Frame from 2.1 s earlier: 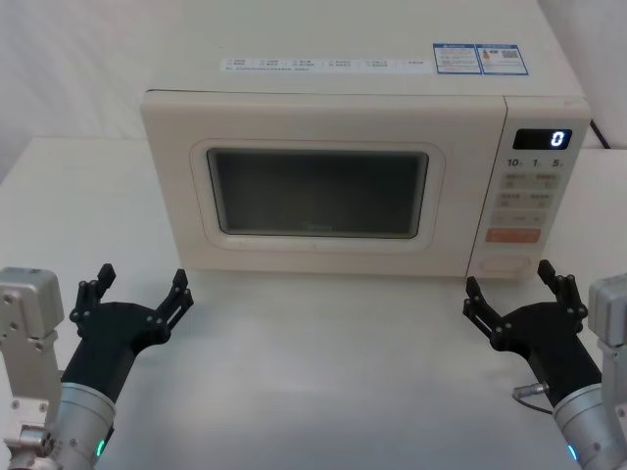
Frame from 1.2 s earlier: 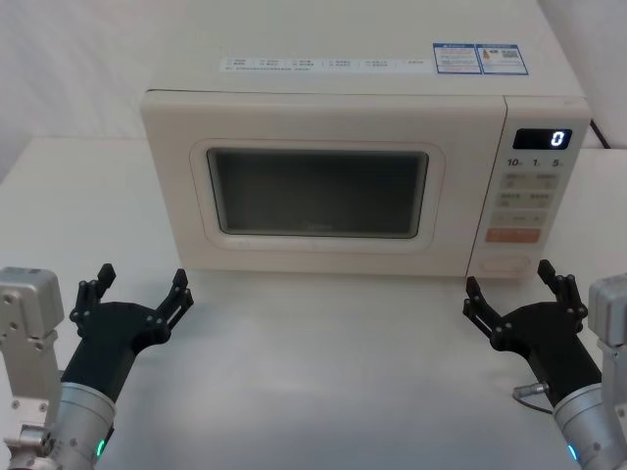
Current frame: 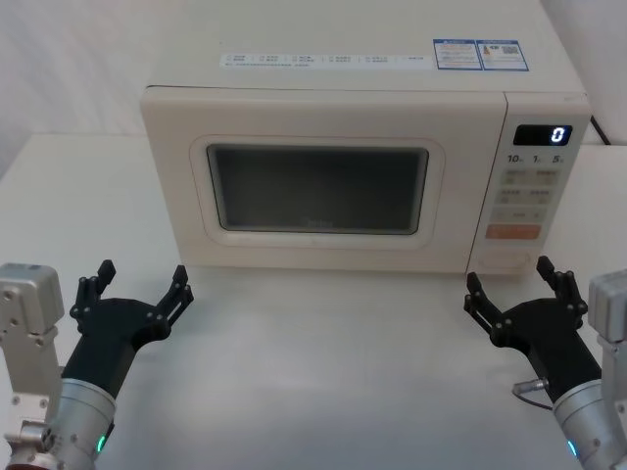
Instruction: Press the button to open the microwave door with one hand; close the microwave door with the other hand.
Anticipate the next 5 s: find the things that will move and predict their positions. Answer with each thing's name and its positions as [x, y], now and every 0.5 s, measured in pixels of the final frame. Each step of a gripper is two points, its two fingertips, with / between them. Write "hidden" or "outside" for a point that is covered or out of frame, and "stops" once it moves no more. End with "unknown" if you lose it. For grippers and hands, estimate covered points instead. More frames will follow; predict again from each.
robot's right gripper: [458, 277]/[525, 262] [472, 273]/[511, 265] [489, 273]/[497, 271] [493, 274]/[495, 273] [494, 274]/[496, 273] [500, 281]/[502, 281] [498, 278]/[500, 278] [493, 272]/[494, 272] [492, 268]/[494, 267] [496, 262]/[498, 262] [498, 258]/[499, 258]

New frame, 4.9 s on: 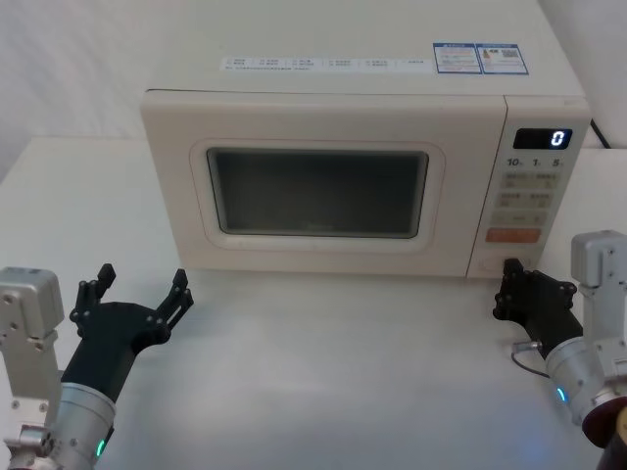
cream microwave door with window: [322, 185] [321, 185] [319, 186] [301, 215] [265, 261] [236, 268] [207, 276] [200, 278] stops
robot's right gripper: [498, 259]/[499, 259] [495, 255]/[497, 255] [491, 251]/[493, 251] [485, 247]/[487, 247] [487, 249]/[489, 248] [508, 269]/[510, 269] [518, 270]/[527, 268] [518, 271]/[553, 263] [505, 282]/[566, 266] stops

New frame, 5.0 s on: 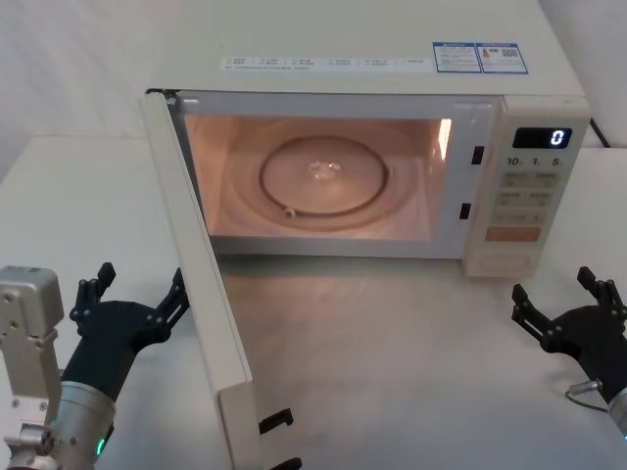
robot's left gripper: [111, 264]/[178, 268] [111, 264]/[178, 268] [111, 264]/[178, 268] [111, 264]/[178, 268] [111, 264]/[178, 268] [122, 263]/[168, 266] [136, 267]/[151, 268] [141, 269]/[143, 270] [141, 269]/[143, 270] [143, 277]/[145, 278] [109, 263]/[111, 263]

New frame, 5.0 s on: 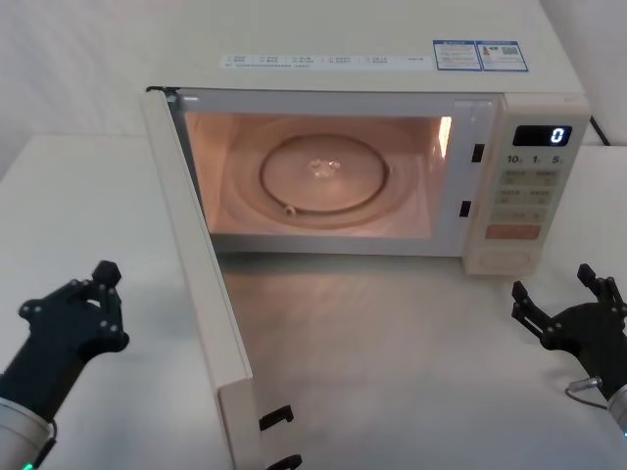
cream microwave door with window: [200, 278] [200, 278] [200, 278] [237, 275] [264, 261] [288, 244] [308, 227] [315, 217] [318, 208] [320, 202] [322, 196]
robot's left gripper: [109, 263]/[111, 263] [109, 241]/[111, 242] [155, 229]/[157, 230] [195, 216]/[197, 217] [249, 205]/[250, 206] [274, 184]/[276, 185] [287, 165]/[289, 166] [299, 156]/[301, 157] [307, 146]/[309, 147] [306, 136]/[308, 137] [315, 135]/[317, 136]

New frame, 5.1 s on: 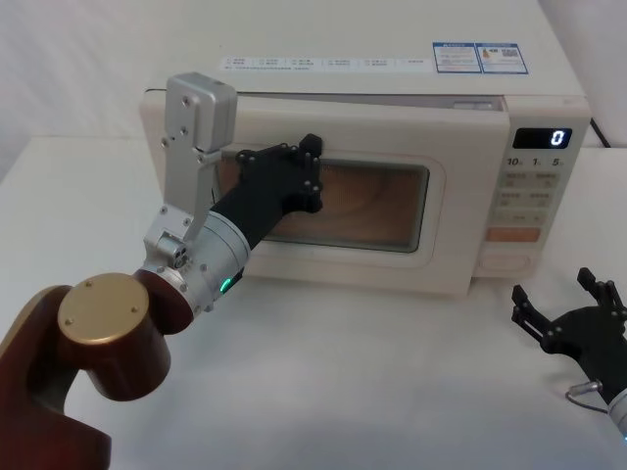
robot's left gripper: [315, 135]/[317, 136] [315, 137]/[317, 138] [311, 136]/[313, 137] [309, 136]/[311, 137] [308, 135]/[310, 136] [307, 134]/[309, 134] [306, 156]/[308, 157] [286, 196]/[302, 203] [219, 228]/[266, 248] [192, 267]/[254, 291] [189, 280]/[250, 302]

